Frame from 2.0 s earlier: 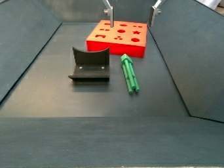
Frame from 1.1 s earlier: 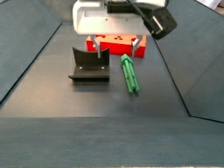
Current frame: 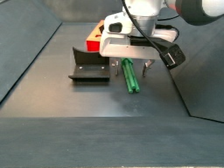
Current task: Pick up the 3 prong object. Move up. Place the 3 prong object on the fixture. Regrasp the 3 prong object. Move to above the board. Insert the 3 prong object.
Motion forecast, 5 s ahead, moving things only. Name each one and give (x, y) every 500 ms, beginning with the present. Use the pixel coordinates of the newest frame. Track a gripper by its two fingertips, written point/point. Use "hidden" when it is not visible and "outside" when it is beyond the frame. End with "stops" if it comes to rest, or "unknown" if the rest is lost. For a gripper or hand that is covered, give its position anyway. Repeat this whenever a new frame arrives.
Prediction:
green three-prong peg: (129, 73) (133, 74) (134, 73) (132, 72) (133, 64) (134, 54) (136, 37) (137, 18) (123, 12) (110, 12) (102, 17)
gripper: (118, 73)/(142, 74) (129, 76)/(139, 76) (129, 76)/(139, 76) (125, 74)/(136, 74) (126, 69)/(137, 70) (127, 57)/(139, 58) (128, 40)/(141, 41) (128, 20)/(142, 22) (115, 14)/(129, 16) (102, 16)/(115, 18) (91, 16)/(104, 17)

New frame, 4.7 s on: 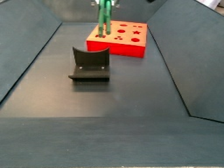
green three-prong peg: (105, 13) (100, 20) (94, 26) (91, 42) (90, 54) (92, 53) stops
gripper: (97, 16)/(111, 17) (87, 15)/(100, 16) (83, 18)/(97, 18) (85, 40)/(97, 39) (85, 55)/(96, 55) (78, 54)/(102, 54) (74, 39)/(101, 39) (71, 20)/(100, 19) outside stops

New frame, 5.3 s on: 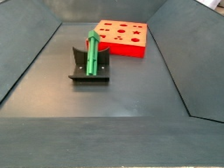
green three-prong peg: (93, 53) (93, 53) (93, 53) (93, 53) (93, 53) (93, 53) (93, 53) (96, 42) (103, 21) (109, 4) hidden
gripper: outside outside outside outside (76, 11)/(104, 10) (78, 33)/(103, 32) (80, 47)/(104, 47) (91, 38)/(102, 38) (98, 19)/(109, 19) outside outside

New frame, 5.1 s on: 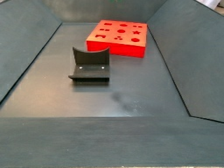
green three-prong peg: hidden hidden hidden hidden hidden hidden hidden (116, 5) (115, 11) (115, 14) (115, 17)
gripper: outside outside outside outside outside outside outside outside (109, 2)/outside (109, 3)/(117, 1) (109, 9)/(117, 6)

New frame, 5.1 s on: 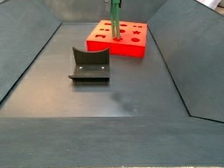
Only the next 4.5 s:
green three-prong peg: (115, 18) (117, 18) (118, 18) (118, 18) (118, 18) (118, 18) (117, 20) (117, 23) (119, 29) (118, 29)
gripper: (109, 9)/(117, 7) (110, 9)/(118, 7) (112, 10)/(119, 7) (112, 10)/(119, 7) (112, 10)/(118, 7) (112, 10)/(118, 7) (109, 10)/(116, 7) (112, 19)/(118, 16) (114, 26)/(120, 23) (113, 26)/(119, 23)

